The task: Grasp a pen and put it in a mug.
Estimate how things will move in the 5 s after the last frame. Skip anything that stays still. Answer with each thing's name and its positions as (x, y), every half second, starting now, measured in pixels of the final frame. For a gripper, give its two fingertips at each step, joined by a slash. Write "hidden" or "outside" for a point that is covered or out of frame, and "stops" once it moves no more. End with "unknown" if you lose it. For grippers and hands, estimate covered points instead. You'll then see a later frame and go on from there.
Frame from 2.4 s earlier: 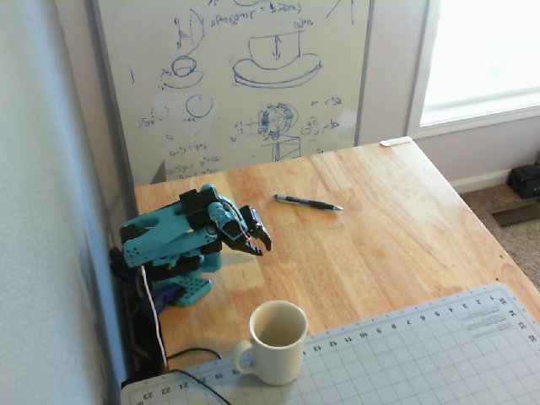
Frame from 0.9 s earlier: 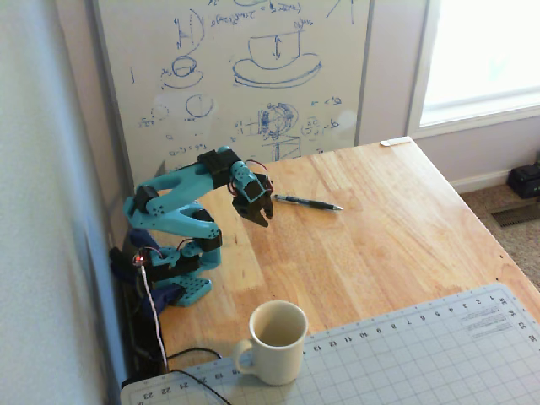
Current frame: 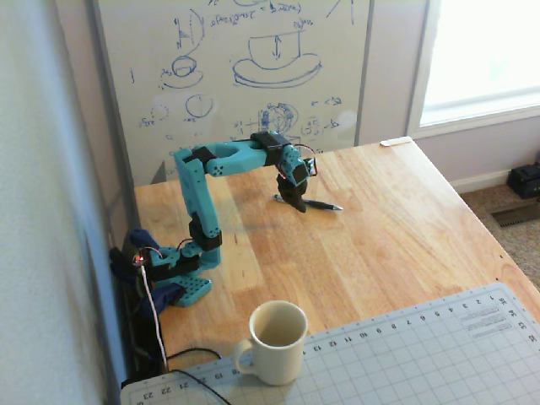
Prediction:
black and blue pen: (308, 202) (308, 202) (308, 202) (308, 202) (308, 202) (308, 202) (312, 204) (316, 206) (327, 206) (339, 205) (344, 211)
gripper: (305, 210)/(315, 179) (327, 190)/(327, 155) (327, 185)/(309, 161) (332, 191)/(319, 177) (331, 209)/(319, 195) (328, 217)/(316, 203) (330, 209)/(325, 204) (329, 207)/(327, 205) (370, 179)/(368, 176) (387, 173)/(386, 169) (352, 195)/(354, 193)

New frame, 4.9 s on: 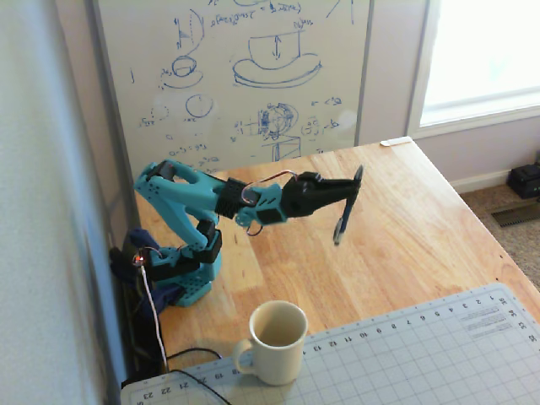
black and blue pen: (349, 205) (322, 233) (303, 262) (289, 278) (295, 280) (299, 287) (297, 301) (297, 318) (281, 335) (278, 344) (277, 346)
gripper: (360, 187)/(361, 185) (321, 215)/(325, 214) (319, 252)/(322, 250) (303, 270)/(307, 269) (308, 279)/(311, 278) (315, 277)/(320, 275) (311, 304)/(315, 303) (310, 305)/(314, 304) (311, 305)/(323, 299) (329, 262)/(339, 253) (347, 219)/(350, 201)

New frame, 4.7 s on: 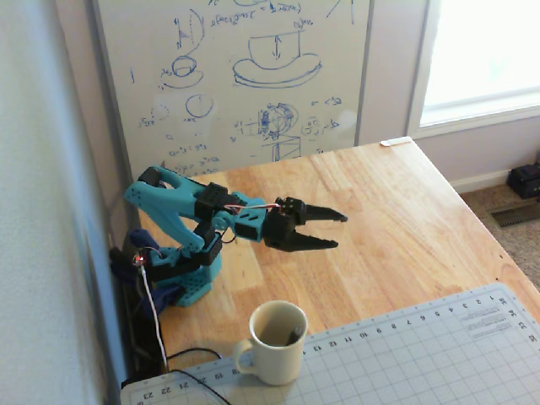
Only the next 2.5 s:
black and blue pen: (284, 347) (273, 346) (281, 348) (277, 349) stops
gripper: (339, 245)/(346, 229) (338, 213)/(343, 196) (294, 211)/(303, 197) (280, 221)/(283, 215) (275, 231)/(275, 230) (266, 244)/(267, 243)

